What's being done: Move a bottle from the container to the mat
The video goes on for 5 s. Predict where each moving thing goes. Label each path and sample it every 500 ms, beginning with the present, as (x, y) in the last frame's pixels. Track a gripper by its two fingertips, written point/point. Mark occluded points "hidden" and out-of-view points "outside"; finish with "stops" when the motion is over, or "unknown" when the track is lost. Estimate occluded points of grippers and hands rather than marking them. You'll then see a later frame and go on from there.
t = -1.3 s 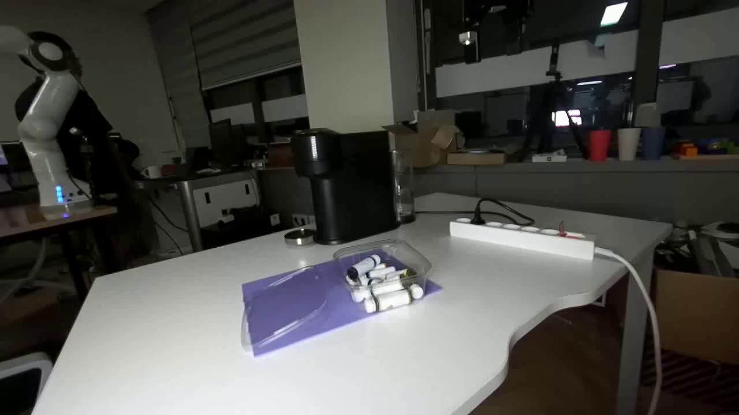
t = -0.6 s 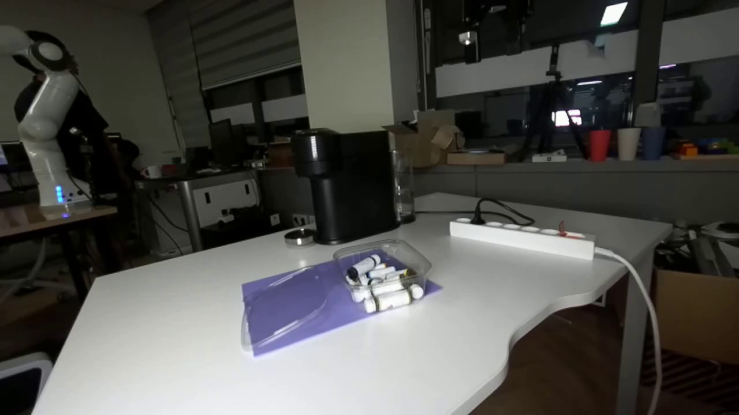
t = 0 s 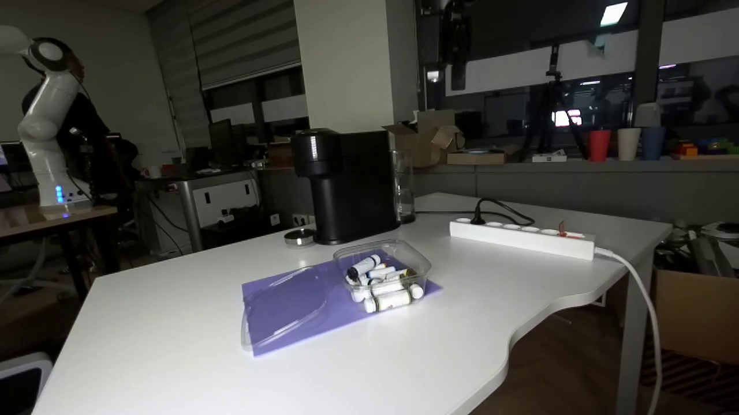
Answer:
black two-finger gripper: (457, 90)/(454, 88) (393, 152)/(398, 145) (379, 168)/(382, 158) (379, 168)/(381, 158) (379, 188)/(373, 177) (379, 218)/(361, 207) (380, 248)/(349, 236) (378, 252)/(347, 241) (376, 255)/(345, 243) (376, 262)/(347, 248) (378, 268)/(350, 254)

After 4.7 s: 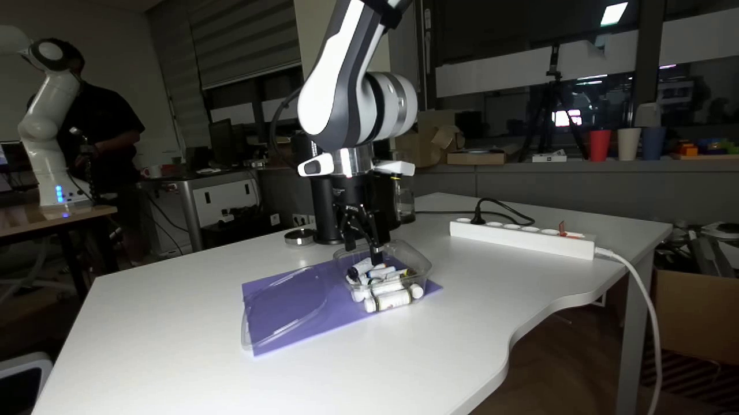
small white bottle with dark cap: (363, 267) (363, 267) (363, 268) (365, 271) (366, 267) (361, 233) (363, 230) (366, 230) (366, 233) (358, 247) (354, 252)
black two-finger gripper: (378, 265)/(350, 251) (379, 270)/(351, 256) (375, 282)/(348, 269) (366, 284)/(355, 277) (360, 280)/(352, 276) (354, 244)/(346, 240) (359, 240)/(351, 236) (364, 237)/(356, 234) (365, 239)/(358, 236) (354, 252)/(347, 248) (350, 258)/(343, 254)

